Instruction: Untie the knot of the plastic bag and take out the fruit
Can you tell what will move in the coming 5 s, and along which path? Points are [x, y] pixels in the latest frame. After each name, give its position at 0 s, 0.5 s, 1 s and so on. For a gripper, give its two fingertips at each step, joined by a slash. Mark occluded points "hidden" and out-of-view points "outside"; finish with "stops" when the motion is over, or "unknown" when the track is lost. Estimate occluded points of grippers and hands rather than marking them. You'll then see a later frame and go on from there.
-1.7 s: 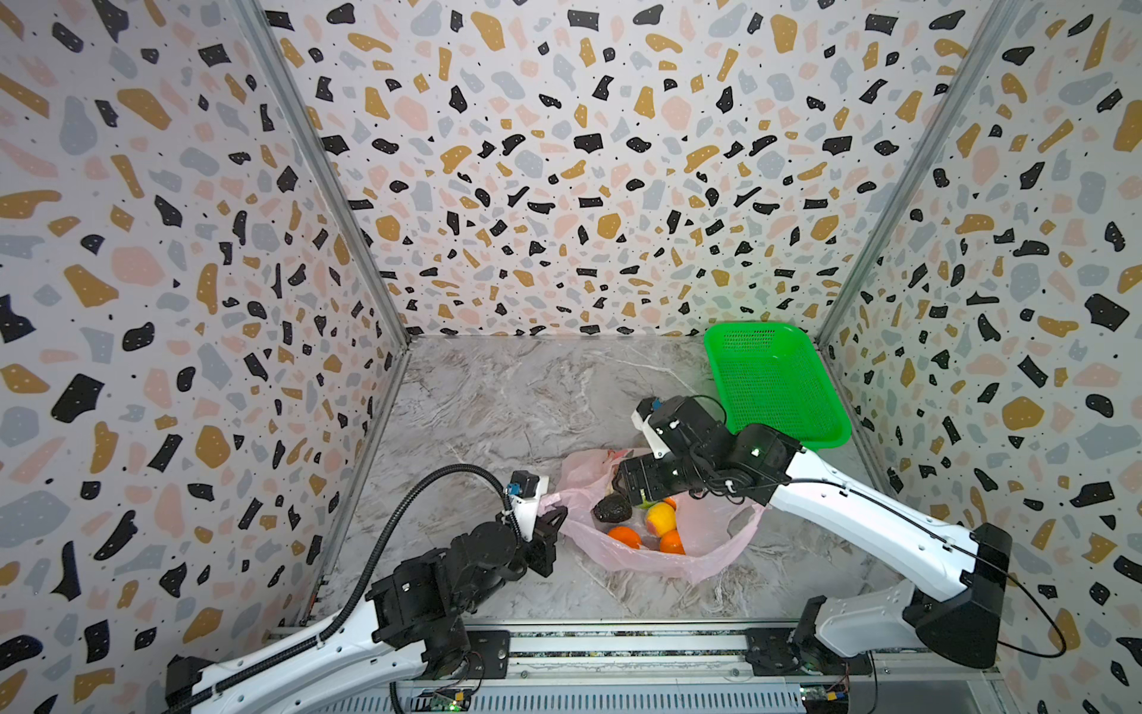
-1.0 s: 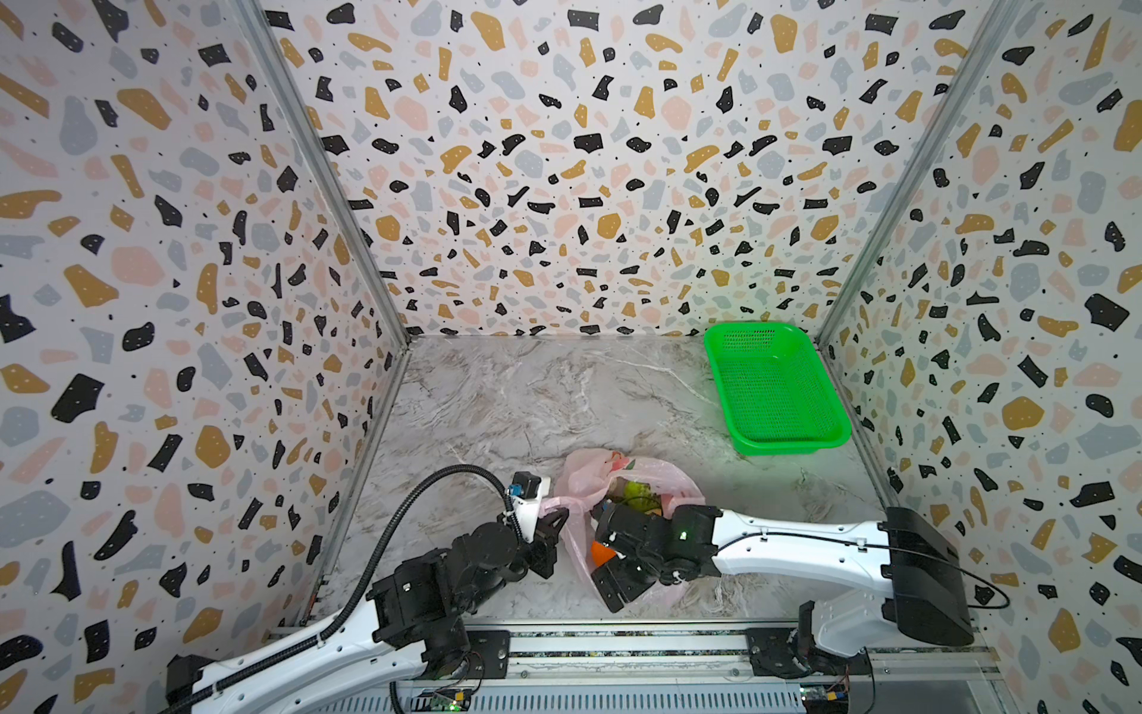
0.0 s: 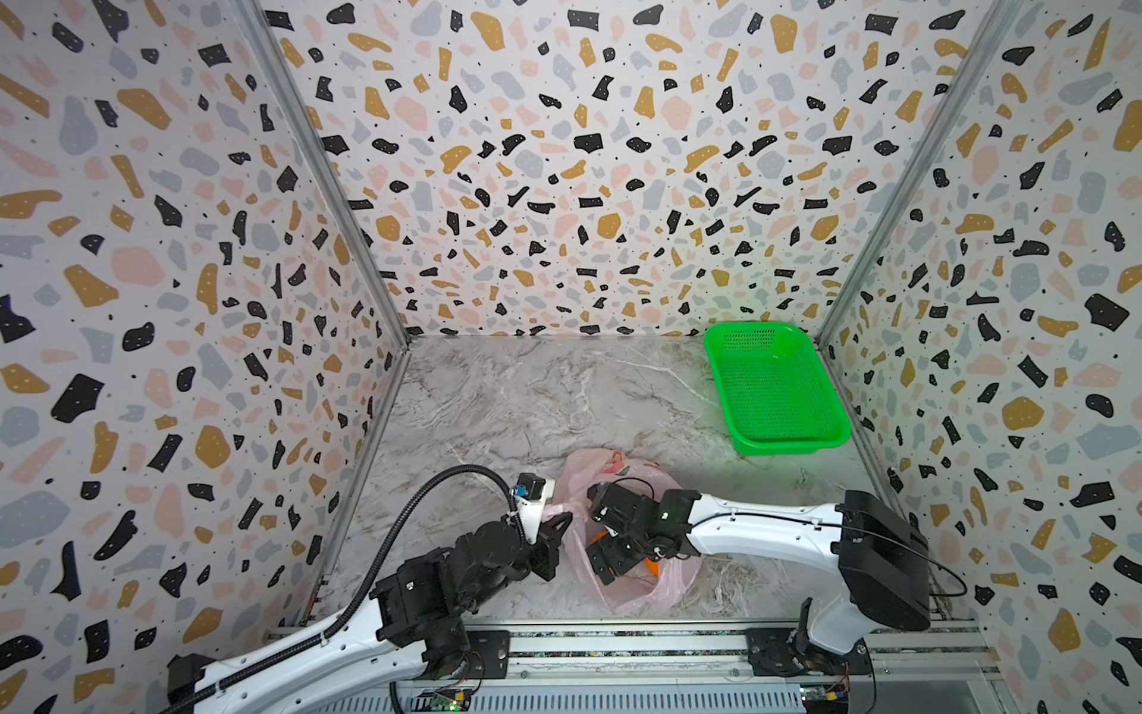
orange: [607, 541] [606, 539] [605, 537] [619, 518] [657, 453] [748, 387] [750, 406] [747, 410] [742, 382] hidden [737, 387]
robot's right gripper: [592, 567]/[629, 540] [592, 561]/[622, 538] [595, 551]/[620, 531] [609, 527]/[635, 508] [644, 458]/[673, 446] [734, 386]/[765, 390] [747, 400]/[775, 407] [741, 406]/[777, 415] [734, 392]/[772, 399] [662, 408]/[694, 399] [612, 470]/[642, 449]

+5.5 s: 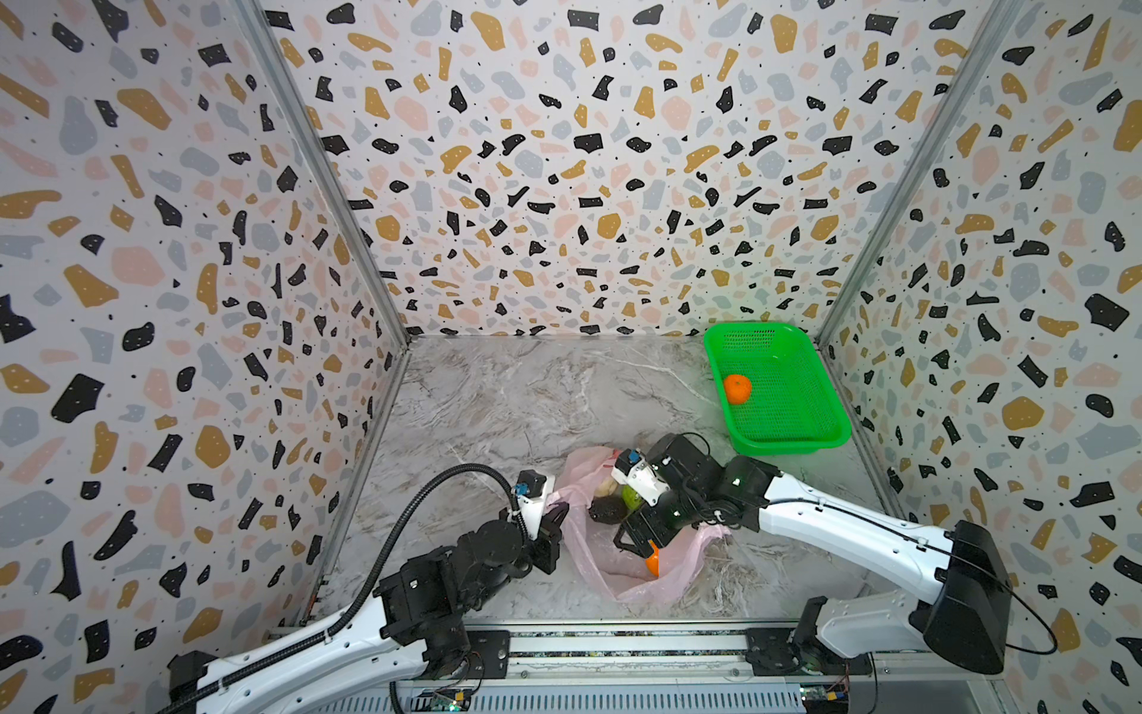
dark avocado: [608, 511] [606, 511] [600, 516] [598, 518] [602, 508] [618, 494] [624, 467] [621, 430] [669, 392] [709, 394] [747, 408]
robot's right gripper: [616, 543]/[644, 516] [595, 536]/[626, 510] [585, 530]/[619, 503] [586, 524]/[610, 505] [590, 510]/[614, 492] [608, 509]/[634, 492] [616, 481]/[642, 465] [603, 437]/[630, 425] [637, 396]/[664, 391] [739, 385]/[767, 390] [745, 407]/[774, 415]

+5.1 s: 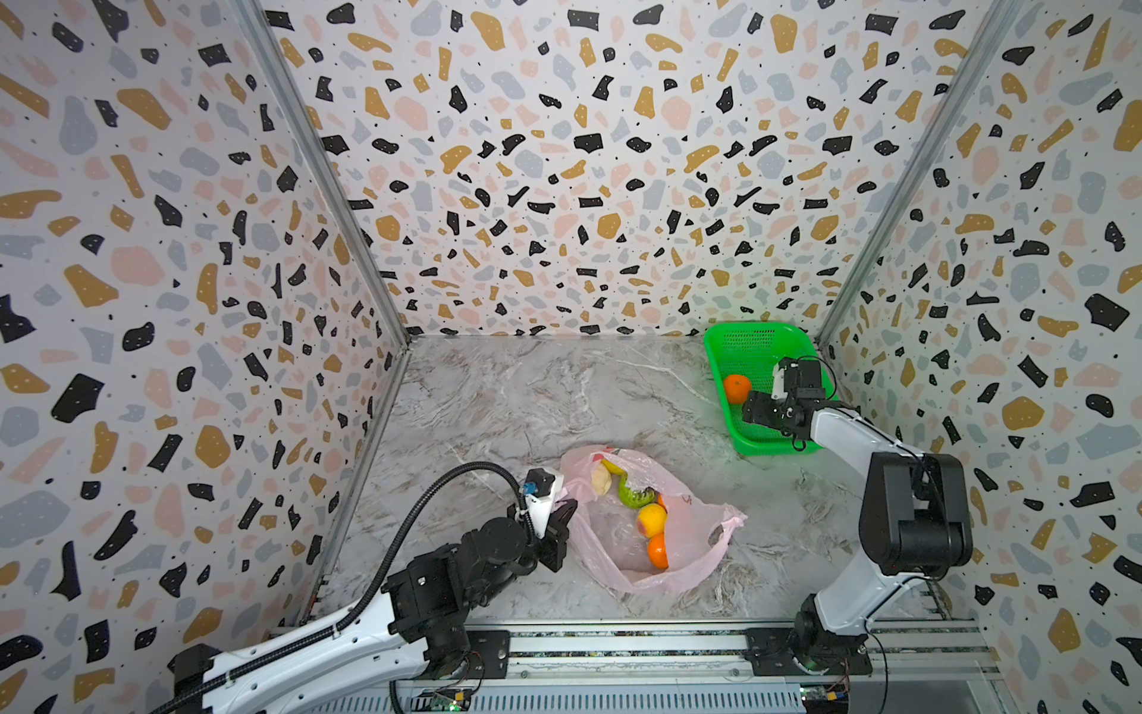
yellow fruit: [651, 518] [651, 518] [651, 518] [651, 518] hidden hidden hidden [674, 530] hidden hidden hidden
orange: [657, 550] [657, 550] [657, 550] [657, 550] [656, 550] [660, 550] [672, 551] stops
robot's left gripper: [576, 504]/[577, 504] [576, 504]/[577, 504] [578, 503]/[579, 503] [579, 503]/[580, 503] [578, 502]/[580, 503] [583, 514]/[584, 515] [601, 562]/[602, 563] [595, 551]/[596, 551] stops
robot's right gripper: [743, 407]/[776, 416] [747, 396]/[784, 406] [716, 375]/[753, 377] [632, 408]/[665, 401] [607, 498]/[641, 492] [610, 523]/[652, 514] [656, 535]/[700, 526] [628, 532]/[671, 517] [640, 528]/[684, 513] [642, 537]/[680, 521] [644, 528]/[667, 518]

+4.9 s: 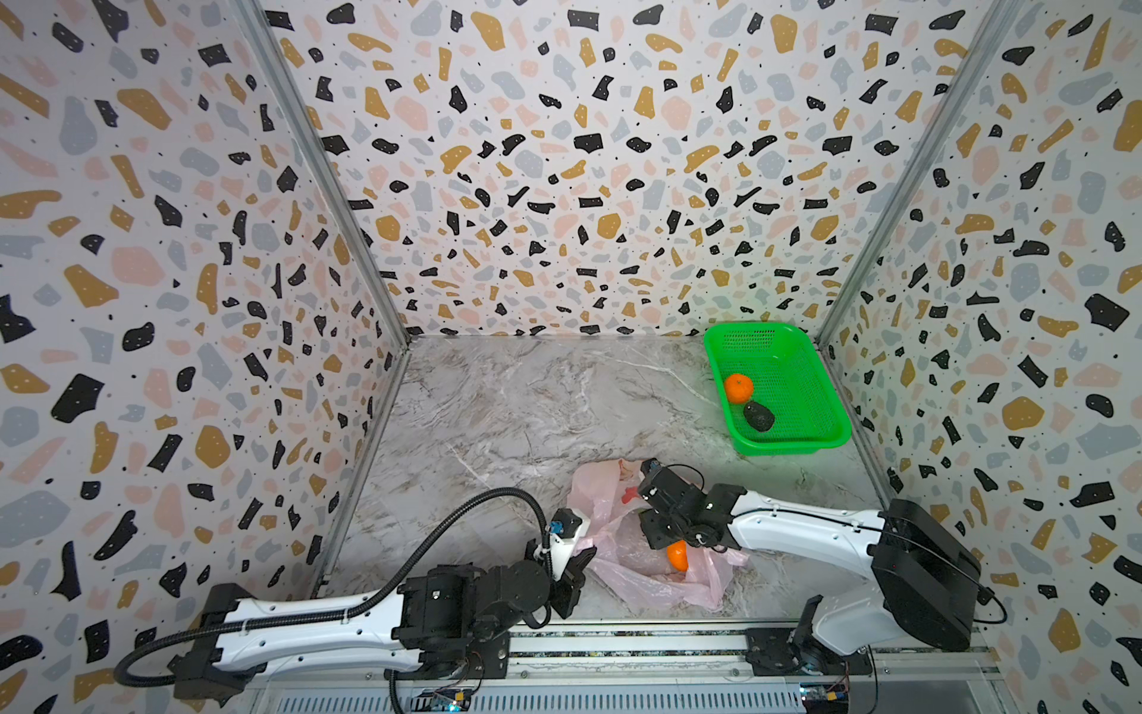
yellow fruit: hidden [651, 519] [665, 500] [727, 427] [762, 410] [783, 409] [792, 411] [792, 409] hidden [792, 409] [792, 409]
robot's right gripper: [644, 527]/[666, 518] [638, 515]/[661, 505] [641, 493]/[664, 482] [715, 407]/[740, 407] [761, 401]/[784, 408] [771, 392]/[797, 400] [765, 391]/[799, 402] [745, 381]/[785, 389] [691, 407]/[729, 402] [637, 513]/[671, 492] [637, 551]/[672, 530]

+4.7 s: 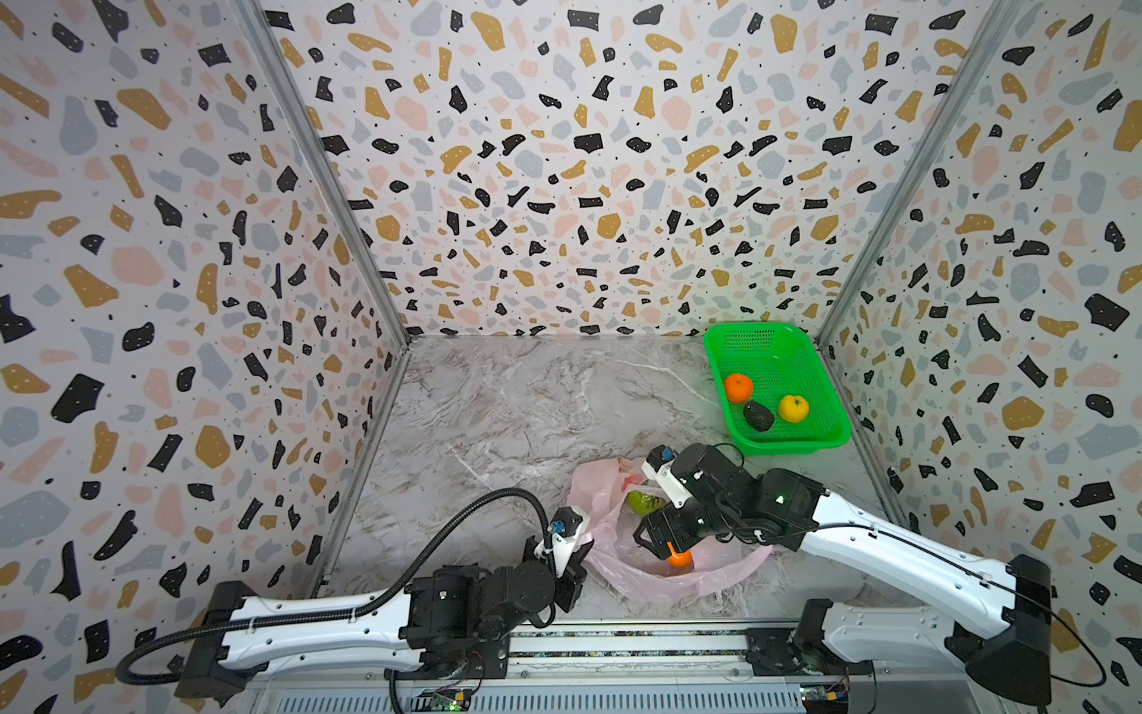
orange: [678, 550] hidden hidden [667, 539] [657, 531] [686, 477] [724, 413] [755, 383] stops
robot's right gripper: [635, 538]/[670, 517] [643, 561]/[682, 539] [656, 563]/[696, 543] [666, 559]/[685, 549] [651, 543]/[671, 533] [652, 515]/[671, 504] [706, 417]/[726, 417] [749, 389]/[768, 395] [747, 374]/[773, 382] [751, 369]/[781, 378] [740, 362]/[772, 370]

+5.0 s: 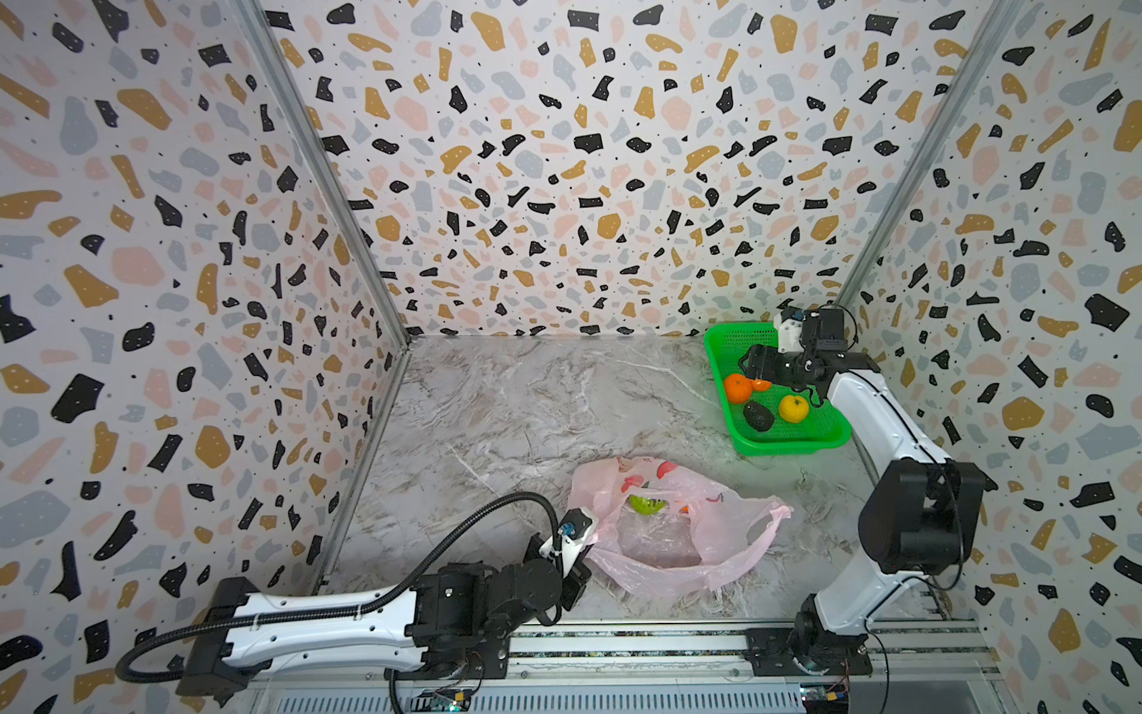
green fruit: [646, 503] [646, 503] [646, 503] [645, 502] hidden hidden hidden hidden [651, 488] [704, 404] [749, 375]
robot's right gripper: [737, 362]/[768, 369] [676, 428]/[704, 423] [645, 503]/[674, 490] [638, 541]/[671, 524] [621, 514]/[663, 502] [628, 488]/[670, 483] [624, 494]/[656, 488] [623, 495]/[651, 488] [641, 505]/[668, 494] [704, 394]/[732, 398] [748, 386]/[773, 396]

